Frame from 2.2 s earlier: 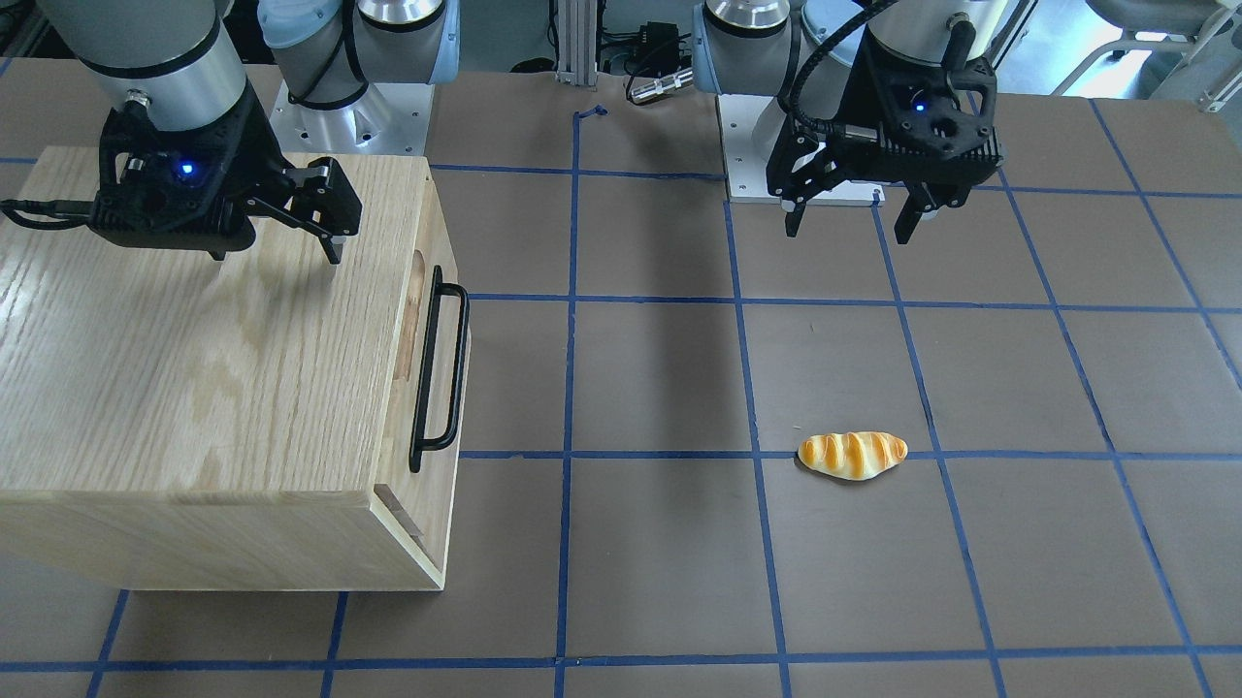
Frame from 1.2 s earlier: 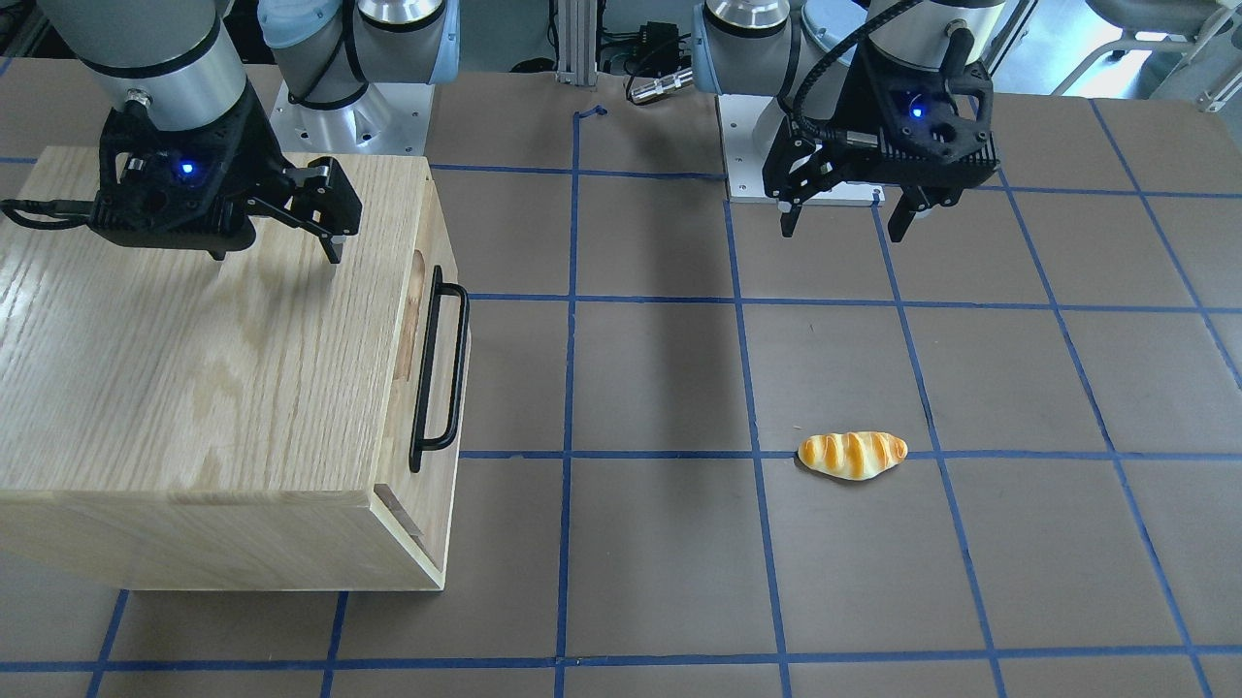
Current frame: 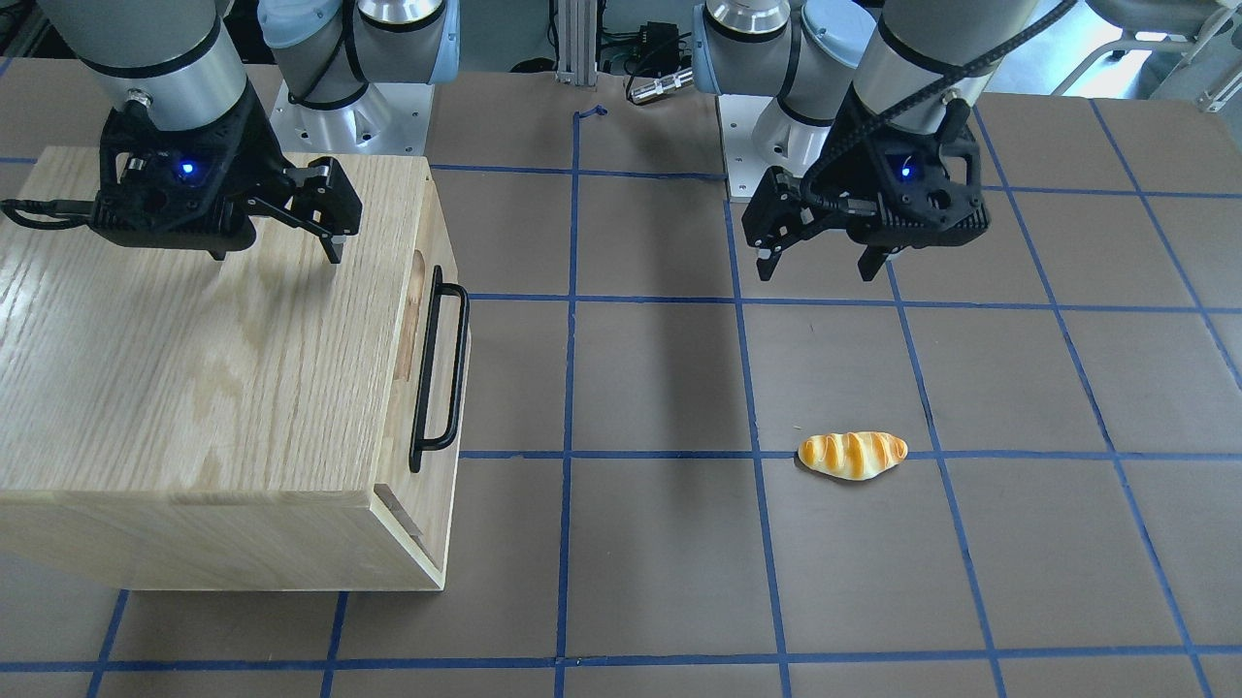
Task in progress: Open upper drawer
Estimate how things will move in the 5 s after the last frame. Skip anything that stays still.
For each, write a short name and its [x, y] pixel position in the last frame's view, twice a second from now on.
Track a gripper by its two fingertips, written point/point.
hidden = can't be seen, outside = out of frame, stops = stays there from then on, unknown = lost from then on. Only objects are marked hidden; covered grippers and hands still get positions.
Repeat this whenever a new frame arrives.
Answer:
wooden upper drawer with black handle: [248, 361] [248, 361] [248, 361] [248, 361] [248, 361] [248, 361] [248, 361] [248, 361] [264, 361] [281, 361] [301, 361]
robot's left gripper: [855, 277]/[763, 276] [718, 342]/[629, 334] [578, 352]/[489, 339] [535, 359]/[448, 347] [532, 366]/[446, 355] [527, 369]/[442, 359] [522, 374]/[437, 363] [522, 382]/[438, 370] [535, 387]/[450, 374] [547, 390]/[462, 377] [581, 402]/[497, 390]

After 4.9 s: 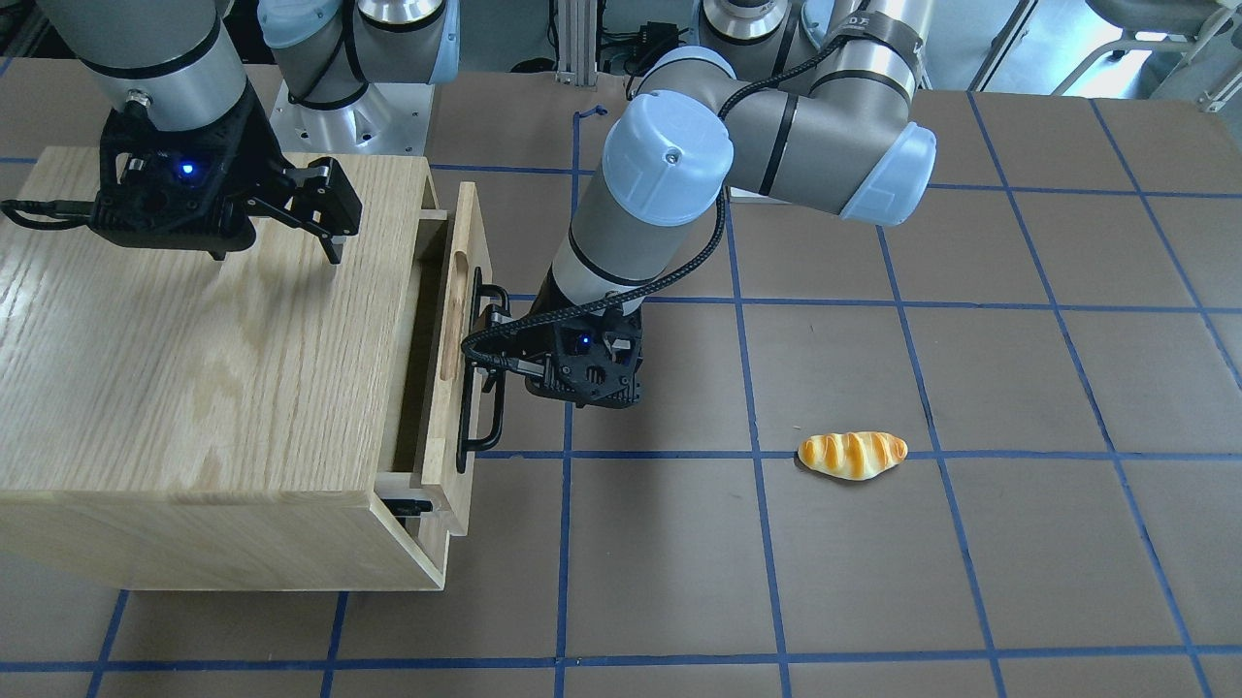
wooden upper drawer with black handle: [295, 361] [326, 361] [358, 361] [387, 361] [409, 361] [432, 361] [454, 361] [471, 361] stops
robot's left gripper: [575, 400]/[490, 388] [617, 403]/[533, 392] [648, 394]/[565, 383] [665, 391]/[584, 380] [689, 385]/[608, 373] [710, 382]/[630, 371] [731, 381]/[652, 371] [749, 379]/[672, 370] [769, 372]/[691, 364] [834, 332]/[750, 327] [923, 231]/[823, 233]

